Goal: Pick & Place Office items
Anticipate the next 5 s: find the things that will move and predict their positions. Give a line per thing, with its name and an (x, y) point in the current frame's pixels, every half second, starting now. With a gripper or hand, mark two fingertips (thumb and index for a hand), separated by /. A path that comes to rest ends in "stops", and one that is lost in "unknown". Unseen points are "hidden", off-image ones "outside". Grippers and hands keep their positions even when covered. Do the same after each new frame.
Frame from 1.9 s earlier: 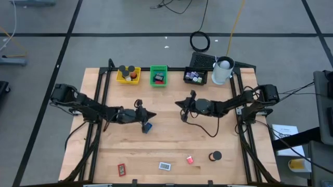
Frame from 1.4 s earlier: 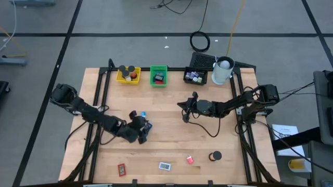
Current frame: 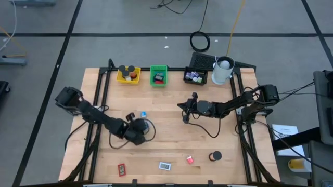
blue rectangular eraser: (147, 128) (154, 100) (159, 77) (159, 75) (159, 73) stops
robot's left gripper: (144, 124)/(146, 129) (146, 92)/(149, 96) (157, 70)/(159, 75) (158, 71)/(159, 75) (158, 66)/(160, 74) (157, 72)/(158, 74) (154, 88)/(154, 89) (154, 98)/(154, 99) (154, 115)/(154, 116) stops

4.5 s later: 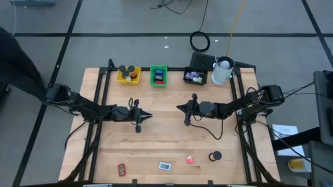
hand of passer-by: outside outside outside outside outside outside outside outside outside (19, 16)/(26, 18) (21, 35)/(26, 39)
robot's right gripper: (177, 106)/(177, 106) (174, 109)/(174, 109) (178, 121)/(178, 120) (187, 144)/(187, 137) (189, 153)/(191, 144) (190, 160)/(194, 151) (187, 165)/(192, 155) (189, 162)/(193, 155) (189, 158)/(191, 154) (190, 130)/(191, 126) (193, 116)/(194, 112)

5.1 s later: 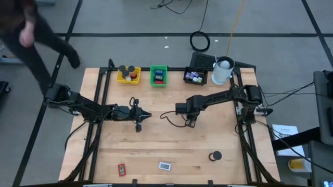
small pink bottle: hidden hidden (191, 112) (192, 106) (193, 101) hidden hidden hidden hidden (201, 75) (201, 75)
hand of passer-by: (21, 42)/(26, 46) (36, 84)/(44, 86) (19, 173)/(27, 176) outside outside outside outside outside outside outside outside
robot's left gripper: (152, 114)/(152, 116) (152, 114)/(152, 116) (152, 114)/(152, 116) (152, 114)/(152, 116) (152, 114)/(152, 116) (152, 114)/(152, 116) (152, 114)/(152, 116) (152, 114)/(152, 116) (152, 114)/(152, 116) (153, 119)/(153, 121) (146, 137)/(145, 139)
robot's right gripper: (192, 116)/(194, 112) (192, 113)/(195, 106) (188, 115)/(192, 108) (188, 115)/(190, 109) (188, 111)/(190, 107) (194, 83)/(197, 81) (200, 75)/(204, 73) (199, 74)/(204, 72) (192, 84)/(192, 83) (185, 99)/(185, 99) (186, 99)/(186, 99)

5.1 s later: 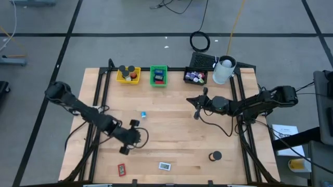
red rectangular eraser: (122, 170) (122, 170) (122, 170) (122, 170) hidden hidden hidden (127, 149) (126, 148) hidden hidden
robot's left gripper: (142, 140)/(141, 142) (132, 147)/(130, 153) (126, 150)/(123, 159) (126, 161)/(122, 170) (123, 169)/(121, 172) (122, 168)/(122, 168) (124, 161)/(124, 161) (126, 145)/(126, 146) (126, 146)/(125, 148) (128, 143)/(124, 152) (128, 145)/(122, 153)

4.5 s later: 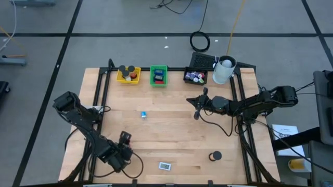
red rectangular eraser: hidden hidden hidden (126, 151) (126, 151) (127, 151) hidden hidden (159, 76) (159, 79) (159, 80)
robot's left gripper: (128, 143)/(124, 152) (128, 145)/(122, 153) (130, 147)/(124, 156) (123, 148)/(127, 156) (124, 145)/(129, 153) (120, 145)/(126, 153) (118, 139)/(120, 144) (129, 106)/(131, 111) (153, 77)/(155, 81) (159, 76)/(160, 80) (159, 76)/(160, 82)

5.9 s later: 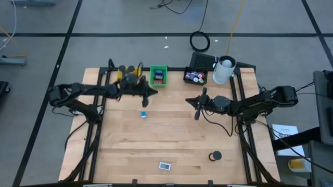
small jar with black lid: (215, 156) (215, 156) (215, 156) (215, 156) (215, 156) (215, 156) (215, 156) (215, 156) (213, 152) (198, 136) (184, 121)
robot's left gripper: (158, 91)/(158, 91) (156, 100)/(156, 101) (156, 103)/(156, 104) (157, 104)/(156, 105) stops
robot's right gripper: (186, 99)/(186, 99) (189, 102)/(189, 102) (200, 113)/(200, 113) (212, 125)/(212, 124) (215, 149)/(219, 139) (216, 158)/(220, 147) (214, 159)/(218, 147) (215, 158)/(218, 147) (214, 156)/(216, 150) (205, 146)/(206, 140) (184, 124)/(185, 119)

